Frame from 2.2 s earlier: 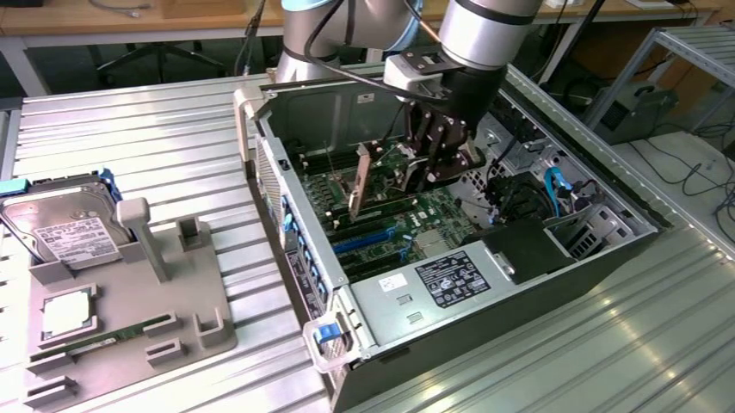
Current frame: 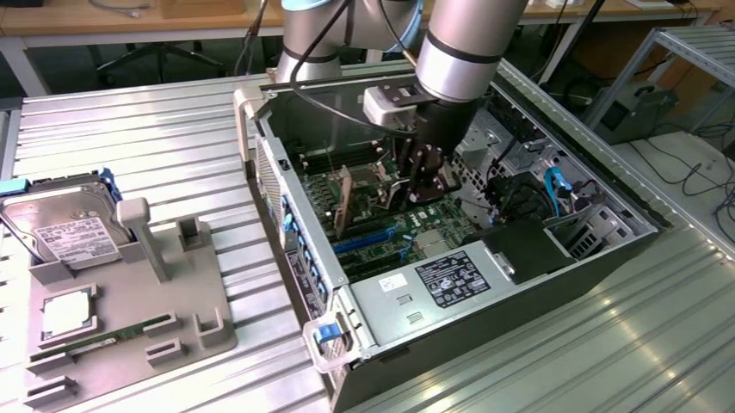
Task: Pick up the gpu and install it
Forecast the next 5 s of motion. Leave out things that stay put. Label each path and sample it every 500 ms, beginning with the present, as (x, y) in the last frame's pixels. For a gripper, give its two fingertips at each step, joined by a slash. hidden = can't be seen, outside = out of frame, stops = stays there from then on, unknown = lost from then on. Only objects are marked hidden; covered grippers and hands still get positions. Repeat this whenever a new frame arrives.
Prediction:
small graphics card: (395, 195) (391, 199) (386, 203) (381, 206) (377, 209) (376, 212) (374, 214) (372, 216) (370, 219) stops
gripper: (401, 197)/(407, 206) (398, 202)/(405, 211) (392, 204)/(398, 213) (390, 206)/(396, 215) (385, 209)/(391, 219) (380, 211)/(386, 221) (375, 214)/(381, 224) (374, 219)/(380, 228) (371, 222)/(377, 231) (368, 225)/(374, 234) (368, 227)/(373, 236)

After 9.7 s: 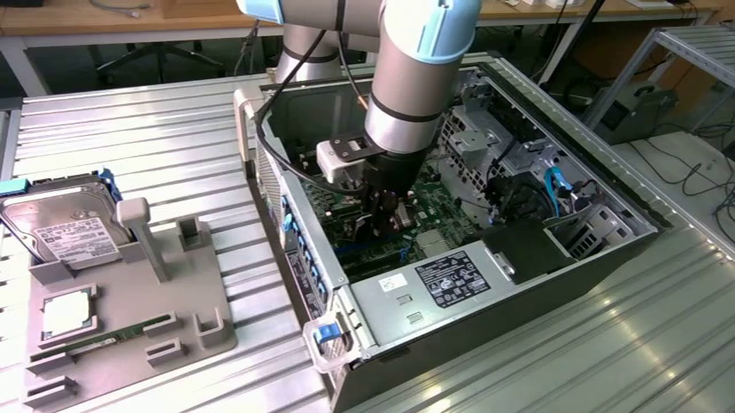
gripper: (367, 229)/(373, 238) (367, 229)/(373, 238) (367, 229)/(373, 239) (366, 233)/(372, 242) (366, 233)/(372, 242) (366, 233)/(372, 242) (366, 233)/(372, 242) (366, 233)/(372, 243) (366, 228)/(374, 241) (369, 217)/(377, 231) (371, 207)/(380, 220)

